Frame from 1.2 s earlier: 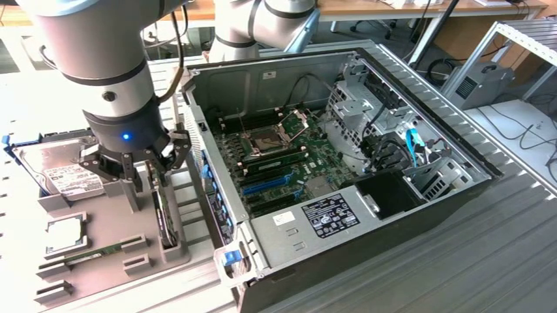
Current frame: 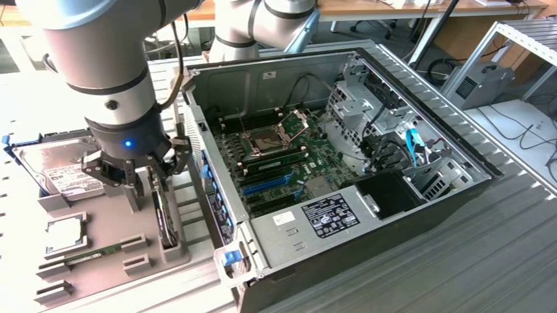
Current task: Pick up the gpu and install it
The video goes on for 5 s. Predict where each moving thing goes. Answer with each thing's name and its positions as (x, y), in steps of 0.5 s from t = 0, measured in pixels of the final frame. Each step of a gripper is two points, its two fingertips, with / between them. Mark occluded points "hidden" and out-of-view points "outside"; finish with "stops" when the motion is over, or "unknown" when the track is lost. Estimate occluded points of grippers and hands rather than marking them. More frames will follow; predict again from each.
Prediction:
gripper: (166, 188)/(144, 193) (167, 191)/(145, 196) (168, 195)/(146, 200) (169, 198)/(147, 203) (169, 199)/(147, 204) (167, 196)/(146, 201) (167, 196)/(146, 201) (167, 196)/(147, 201) (163, 198)/(151, 200) stops

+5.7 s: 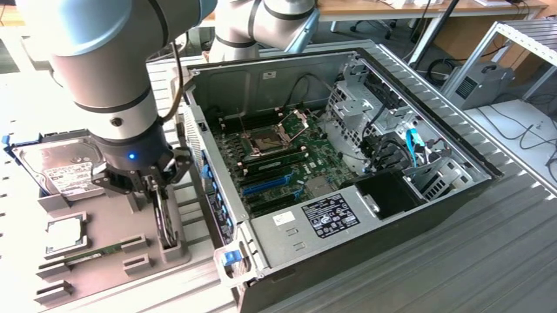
graphics card: (163, 213) (161, 211) (160, 209) (159, 208) (158, 207) (157, 206) (156, 204) (156, 202) (155, 199) (153, 196) (152, 193)
gripper: (162, 197)/(151, 199) (162, 194)/(150, 197) (161, 192)/(149, 195) (161, 190)/(149, 193) (160, 189)/(148, 192) (160, 187)/(148, 190) (159, 185)/(147, 188) (158, 183)/(146, 185) (157, 179)/(145, 182) (157, 176)/(144, 179) (156, 173)/(143, 176)

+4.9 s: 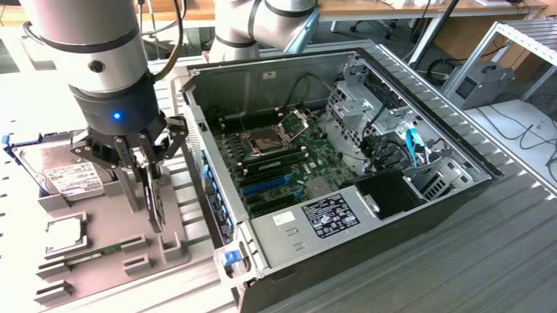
graphics card: (152, 194) (151, 191) (149, 184) (146, 176) (141, 159) (135, 141) (134, 138) (133, 136) (133, 133) (132, 130) (133, 127)
gripper: (156, 174)/(143, 177) (155, 171)/(142, 174) (154, 168)/(141, 171) (150, 155)/(137, 158) (144, 132)/(129, 135) (140, 120)/(124, 123) (139, 117)/(123, 119) (138, 113)/(122, 116) (138, 110)/(121, 113) (137, 108)/(120, 110) (136, 105)/(119, 107)

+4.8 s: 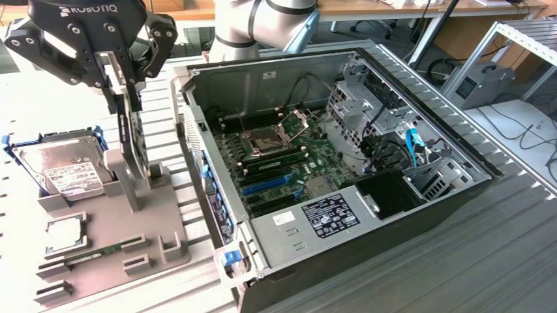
graphics card: (131, 128) (135, 127) (139, 125) (143, 124) (146, 123) (148, 123) (150, 122) (153, 121) (157, 120) (163, 119) (169, 118)
gripper: (136, 106)/(120, 109) (136, 104)/(119, 106) (137, 103)/(121, 105) (145, 103)/(129, 105) (151, 102)/(135, 104) (153, 102)/(138, 104) (155, 102)/(139, 104) (157, 101)/(141, 103) (162, 101)/(146, 103) (168, 100)/(152, 102) (173, 99)/(157, 101)

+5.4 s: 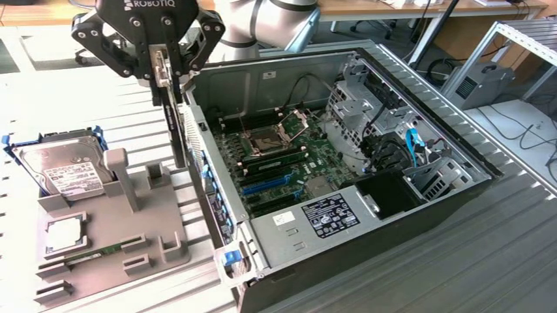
graphics card: (173, 117) (177, 116) (181, 115) (185, 115) (190, 114) (195, 113) (200, 112) (206, 111) (212, 110) (219, 109) (225, 108)
gripper: (177, 99)/(162, 101) (181, 98)/(166, 100) (185, 98)/(170, 100) (189, 97)/(175, 99) (194, 97)/(179, 99) (198, 96)/(184, 98) (203, 96)/(189, 98) (208, 95)/(194, 97) (215, 94)/(201, 96) (221, 93)/(207, 95) (226, 92)/(213, 94)

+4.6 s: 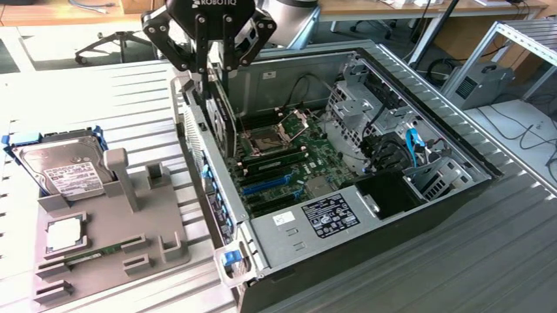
graphics card: (220, 109) (226, 108) (233, 107) (239, 107) (246, 106) (252, 105) (259, 103) (266, 102) (272, 101) (274, 102) (276, 102)
gripper: (222, 93)/(208, 95) (228, 92)/(215, 94) (234, 91)/(221, 93) (240, 91)/(227, 92) (247, 90)/(234, 91) (253, 89)/(240, 90) (259, 88)/(246, 89) (267, 87)/(254, 88) (273, 86)/(261, 87) (277, 86)/(266, 87) (279, 87)/(267, 88)

